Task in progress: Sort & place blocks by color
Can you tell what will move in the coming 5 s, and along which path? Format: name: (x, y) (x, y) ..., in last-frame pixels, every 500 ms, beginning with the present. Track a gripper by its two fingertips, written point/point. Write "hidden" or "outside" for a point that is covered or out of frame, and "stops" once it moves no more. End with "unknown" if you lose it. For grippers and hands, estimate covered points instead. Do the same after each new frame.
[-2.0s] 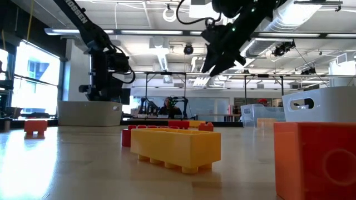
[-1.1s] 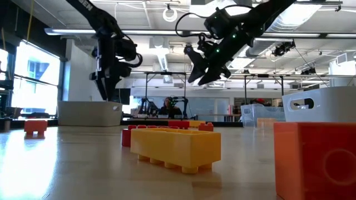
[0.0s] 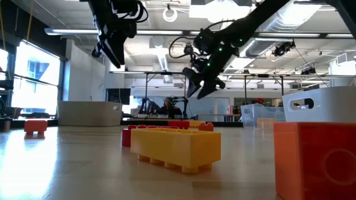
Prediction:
small yellow block: (196, 124) (196, 124) (196, 124) (199, 121) (205, 109) (223, 88) (246, 79) (268, 81) (272, 104) (275, 118) (276, 119)
robot's left gripper: (119, 68)/(123, 65) (119, 68)/(122, 66) (119, 68)/(122, 66) (119, 68)/(122, 66) (120, 68)/(122, 66) (113, 76)/(116, 74) (113, 79)/(115, 77) (113, 79)/(115, 77) (122, 77)/(125, 75) (125, 76)/(127, 74) (126, 75)/(127, 74)
robot's right gripper: (187, 97)/(197, 99) (188, 115)/(197, 114) (191, 120)/(201, 119) (195, 126)/(201, 125) (202, 115)/(205, 115) (222, 90)/(225, 88) (259, 72)/(263, 69) (270, 84)/(274, 81) (280, 107)/(284, 104) (281, 119)/(285, 117) (276, 120)/(283, 117)

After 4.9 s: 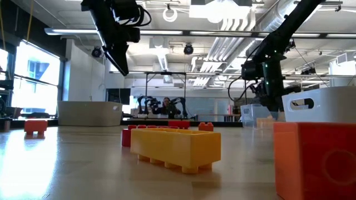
red-orange block: (36, 127) (36, 127) (36, 127) (36, 127) (36, 127) (36, 127) (36, 127) (36, 127) (36, 127) (39, 127) (73, 109)
robot's left gripper: (126, 75)/(127, 74) (122, 77)/(124, 75) (109, 79)/(106, 77) (96, 74)/(81, 70) (84, 66)/(61, 60) (57, 90)/(29, 86) (55, 106)/(27, 105) (49, 114)/(19, 113) (47, 127)/(18, 128) (38, 129)/(25, 130) (63, 118)/(52, 117)
robot's right gripper: (276, 120)/(282, 118) (276, 117)/(284, 113) (274, 109)/(281, 105) (264, 101)/(270, 97) (242, 88)/(249, 85) (237, 85)/(244, 82) (237, 85)/(243, 82) (234, 84)/(241, 82) (234, 84)/(241, 82) (231, 84)/(236, 84) (221, 78)/(224, 80)

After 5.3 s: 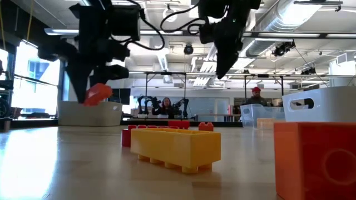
red-orange block: (97, 95) (121, 78) (146, 60) (162, 39) (170, 24) (184, 36) (203, 61) (248, 69) (292, 77) hidden hidden
robot's left gripper: (94, 104)/(85, 102) (123, 92)/(116, 91) (150, 74)/(144, 70) (166, 50)/(159, 44) (177, 39)/(170, 33) (180, 39)/(173, 32) (172, 68)/(169, 65) (163, 76)/(160, 75) stops
robot's right gripper: (218, 74)/(219, 78) (197, 50)/(191, 56) (180, 25)/(170, 29) (174, 14)/(164, 17) (176, 15)/(166, 18) (175, 19)/(170, 21) (203, 59)/(202, 60) (246, 72)/(245, 72) (292, 76)/(291, 74) (339, 89)/(338, 87) (343, 112)/(343, 111)

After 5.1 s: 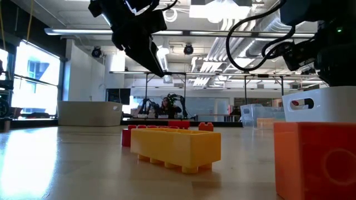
robot's left gripper: (163, 76)/(160, 75) (163, 76)/(160, 75) (163, 76)/(160, 75) (163, 76)/(160, 75) (163, 76)/(160, 75) (163, 77)/(161, 74) (166, 74)/(165, 71) (167, 73)/(166, 71) (167, 73)/(166, 70) (173, 68)/(171, 65) (184, 44)/(174, 38)
robot's right gripper: (342, 114)/(341, 113) (334, 110)/(334, 108) (336, 85)/(333, 87) outside outside outside outside outside outside outside (273, 58)/(274, 57)

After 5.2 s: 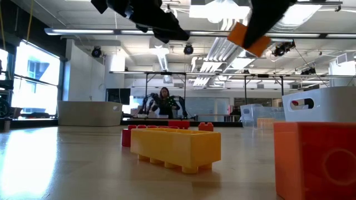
light orange block: (249, 39) (226, 37) (236, 55) (251, 73) (255, 83) (259, 93) (261, 105) (260, 117) (261, 123) stops
robot's left gripper: (188, 38)/(179, 29) (188, 47)/(184, 42) (173, 64)/(168, 62) (169, 66)/(164, 63) (169, 66)/(164, 63) (170, 65)/(164, 63) (171, 65)/(165, 62) (171, 65)/(165, 62) (170, 63)/(163, 60) (162, 50)/(148, 43) (160, 69)/(139, 64)
robot's right gripper: (245, 49)/(245, 49) (220, 42)/(222, 41) (235, 60)/(236, 58) (254, 77)/(256, 76) (259, 84)/(262, 83) (259, 97)/(262, 96) (261, 110)/(263, 109) (258, 113)/(263, 113) (262, 104)/(268, 103) (251, 78)/(257, 78) (241, 68)/(247, 69)

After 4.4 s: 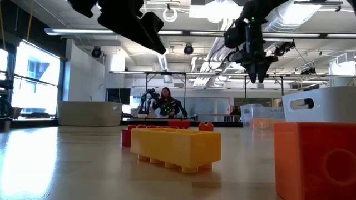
long red block: (151, 137) (151, 137) (151, 137) (154, 137) (162, 133) (166, 101) (160, 76) (142, 80) (125, 85) (111, 90) (108, 96)
robot's left gripper: (164, 53)/(152, 47) (158, 62)/(137, 56) (159, 116)/(137, 120) (159, 138)/(138, 146) (162, 135)/(153, 139) (163, 102)/(158, 103) (155, 75)/(154, 77) (136, 78)/(137, 79) (118, 84)/(122, 85) (104, 89)/(109, 89) (101, 96)/(106, 96)
robot's right gripper: (254, 83)/(260, 83) (242, 69)/(248, 70) (238, 67)/(244, 68) (238, 67)/(244, 68) (239, 66)/(245, 67) (237, 63)/(240, 65) (235, 61)/(236, 63) (220, 54)/(215, 55) (211, 58)/(199, 57) (207, 81)/(191, 78) (213, 102)/(194, 98)

